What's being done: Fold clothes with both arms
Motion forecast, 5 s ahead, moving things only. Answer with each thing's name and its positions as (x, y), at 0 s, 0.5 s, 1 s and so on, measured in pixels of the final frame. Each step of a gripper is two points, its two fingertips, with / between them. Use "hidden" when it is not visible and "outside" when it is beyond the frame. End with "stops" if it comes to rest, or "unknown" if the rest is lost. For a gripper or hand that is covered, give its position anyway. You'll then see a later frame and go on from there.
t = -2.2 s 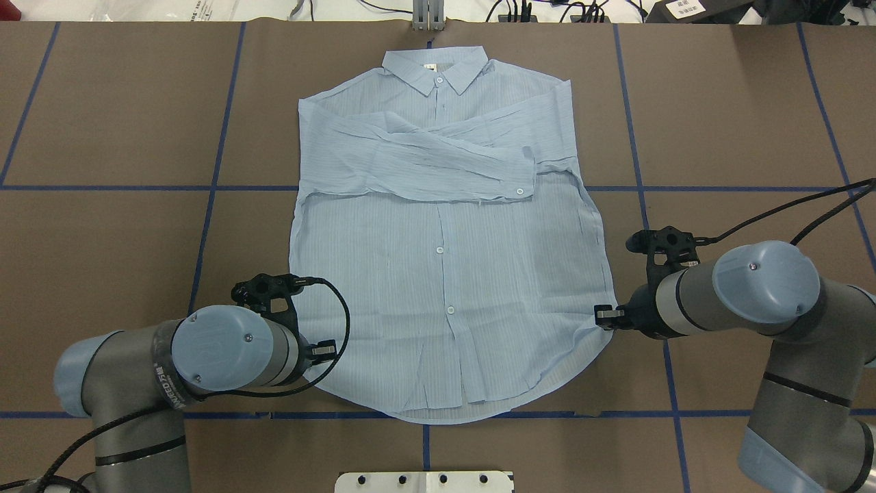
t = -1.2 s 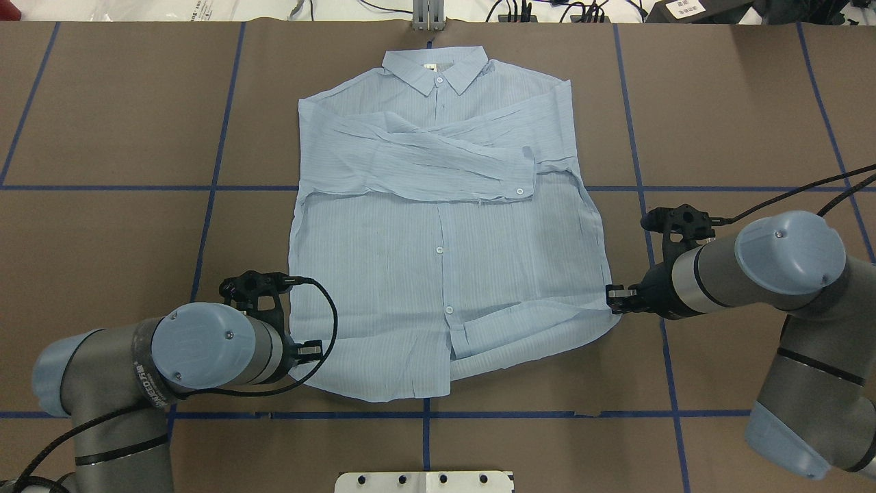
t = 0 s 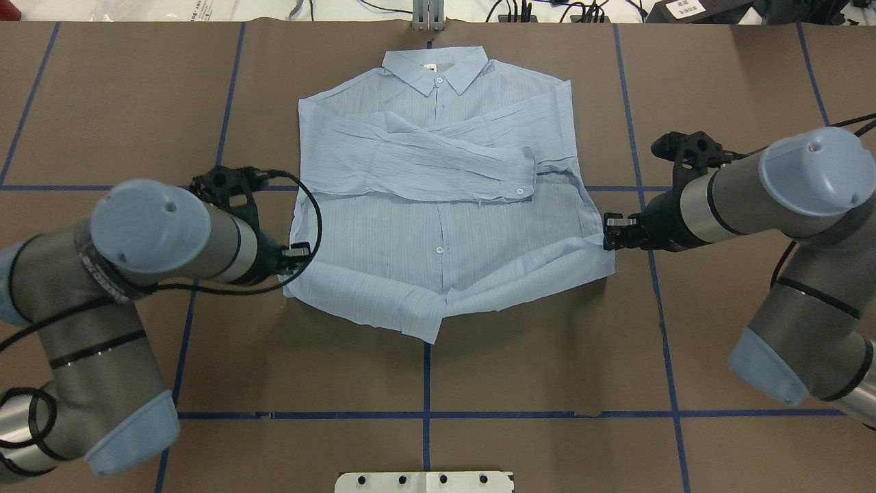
light blue button-up shirt: (445, 193) (437, 163) (438, 156) (440, 149) stops
robot's left gripper: (288, 269)/(289, 269) (277, 182)/(277, 182) (294, 138)/(295, 138) (295, 108)/(296, 108) (303, 98)/(304, 98) (299, 97)/(300, 97) (299, 94)/(299, 94) (290, 98)/(294, 97) (260, 105)/(301, 97) (259, 102)/(306, 92) (260, 101)/(307, 91)
robot's right gripper: (606, 244)/(606, 244) (590, 169)/(590, 169) (580, 105)/(580, 105) (565, 78)/(565, 78) (582, 68)/(582, 68) (587, 70)/(587, 70) (582, 69)/(582, 69) (569, 65)/(586, 70) (554, 86)/(599, 99) (564, 159)/(608, 169) (563, 188)/(607, 196)

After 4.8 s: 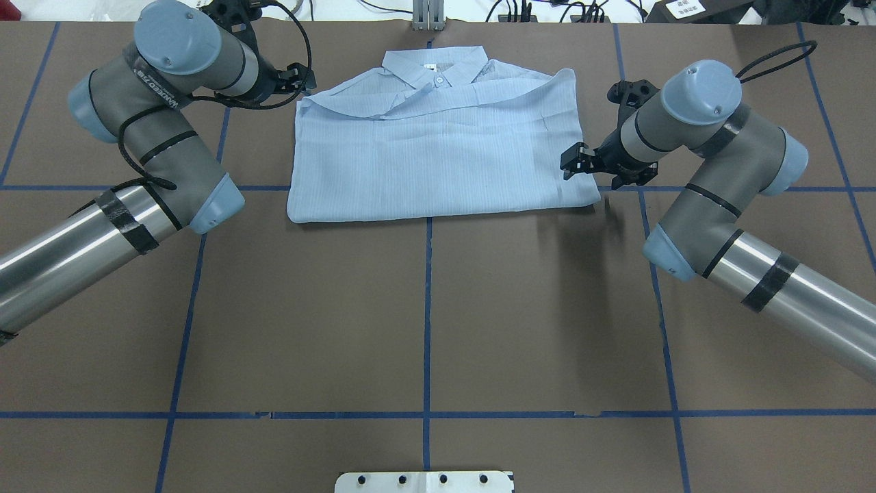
light blue button-up shirt: (441, 142) (441, 142) (441, 142) (462, 156) (521, 200) (570, 264) (580, 301) (583, 314) stops
robot's left gripper: (260, 101)/(307, 91) (260, 101)/(307, 91) (261, 101)/(308, 91) (263, 99)/(310, 89) (265, 98)/(313, 88) (269, 108)/(317, 97) (275, 117)/(323, 106) (307, 155)/(356, 144) (373, 249)/(420, 232) (392, 268)/(434, 252) (392, 273)/(432, 259)
robot's right gripper: (566, 177)/(610, 186) (561, 191)/(603, 199) (571, 198)/(589, 201) (597, 216)/(597, 216) (675, 281)/(676, 281) (714, 397)/(715, 397) (680, 485)/(692, 482) (610, 414)/(654, 403) (624, 321)/(671, 318) (628, 305)/(675, 304) (629, 304)/(676, 303)

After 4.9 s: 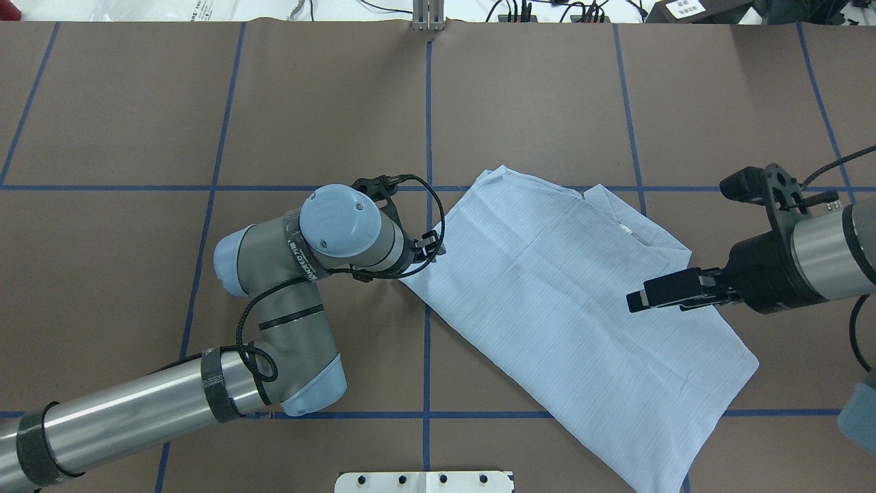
light blue button-up shirt: (583, 314) (583, 314) (583, 314) (537, 293) (488, 262) (451, 220) (446, 212) stops
robot's left gripper: (392, 272)/(432, 257) (395, 275)/(430, 263) (412, 274)/(417, 272) (391, 237)/(391, 237) (354, 137)/(355, 137) (360, 74)/(361, 73) (370, 67)/(371, 67) (354, 67)/(384, 61) (335, 80)/(380, 71) (318, 173)/(362, 159) (341, 293)/(387, 273)
robot's right gripper: (629, 304)/(676, 303) (630, 304)/(677, 303) (631, 303)/(678, 302) (633, 295)/(680, 296) (634, 280)/(681, 282) (631, 263)/(678, 267) (632, 259)/(679, 263) (625, 256)/(672, 261) (617, 252)/(664, 257) (624, 240)/(672, 246) (628, 242)/(676, 247)

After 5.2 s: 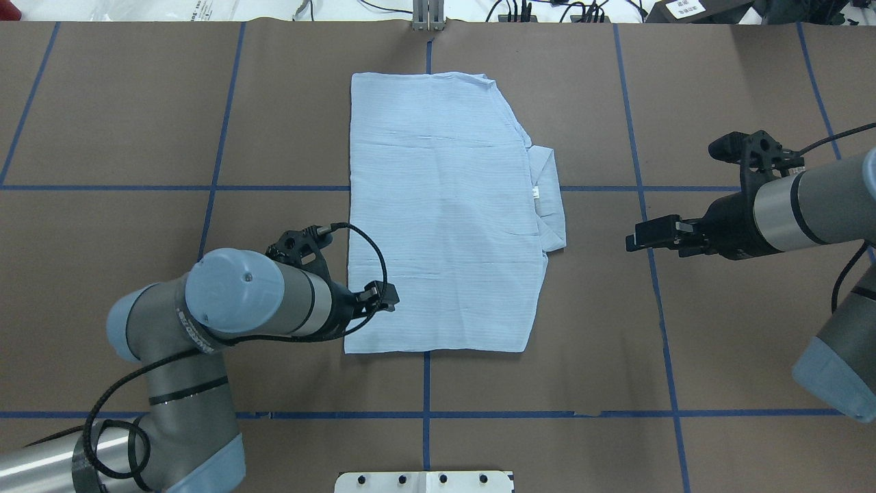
robot's left gripper: (343, 326)/(390, 306) (342, 362)/(390, 341) (342, 356)/(385, 336) (344, 354)/(379, 337) (361, 345)/(366, 342) (363, 338)/(363, 338) (370, 337)/(370, 336) (380, 333)/(381, 333) stops
robot's right gripper: (628, 245)/(676, 250) (626, 249)/(675, 254) (626, 249)/(674, 254) (627, 249)/(675, 254) (627, 250)/(676, 255) (622, 254)/(670, 260) (571, 288)/(620, 299) (498, 325)/(552, 344) (480, 337)/(528, 368) (475, 331)/(520, 363) (474, 330)/(517, 362)

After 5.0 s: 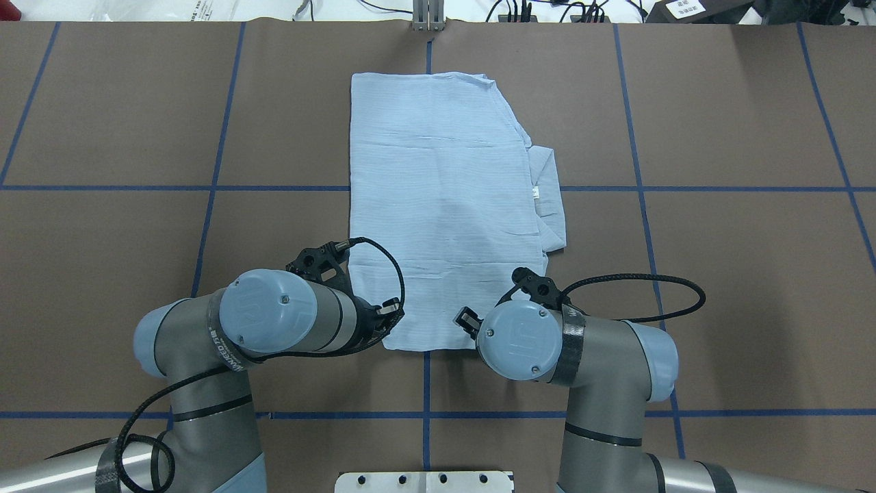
robot's right gripper: (473, 330)/(516, 361) (469, 329)/(511, 361) (472, 329)/(514, 361) (478, 335)/(521, 366) (481, 342)/(524, 373) (480, 343)/(523, 374) (480, 338)/(523, 369) (482, 333)/(525, 364) (485, 336)/(522, 363) (491, 344)/(505, 354) (492, 345)/(493, 345)

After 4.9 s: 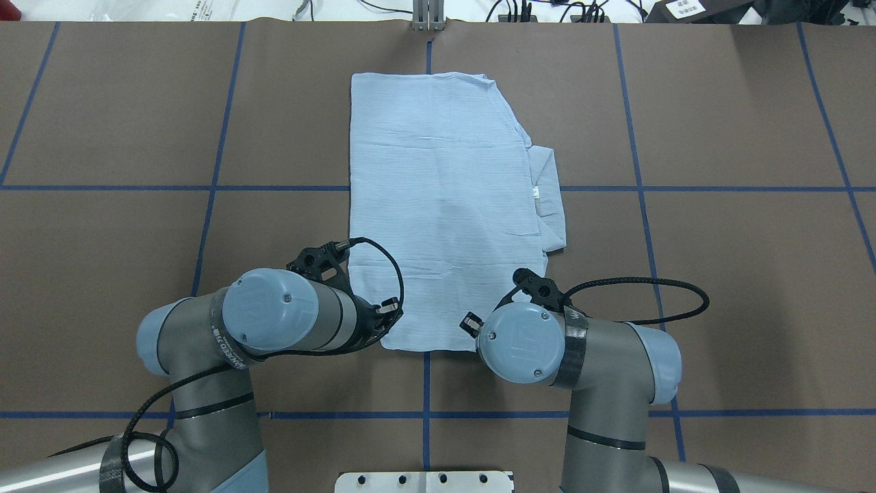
light blue button-up shirt: (446, 214) (446, 214) (450, 223) (450, 247) (445, 266) (445, 259) (448, 243) (448, 233) (446, 225) stops
robot's left gripper: (384, 328)/(384, 328) (389, 327)/(389, 327) (393, 334)/(394, 334) (393, 385)/(394, 384) (384, 402)/(385, 402) (371, 311)/(372, 311) (371, 250)/(371, 249) (365, 218)/(366, 217) (366, 185)/(367, 185) (361, 178)/(362, 178) (354, 171)/(355, 170)
robot's right gripper: (493, 346)/(494, 346) (490, 341)/(490, 342) (496, 348)/(497, 349) (489, 381)/(489, 381) (496, 388)/(496, 389) (503, 321)/(504, 321) (505, 249)/(505, 249) (501, 202)/(502, 202) (491, 174)/(492, 174) (484, 163)/(485, 163) (465, 152)/(466, 152)

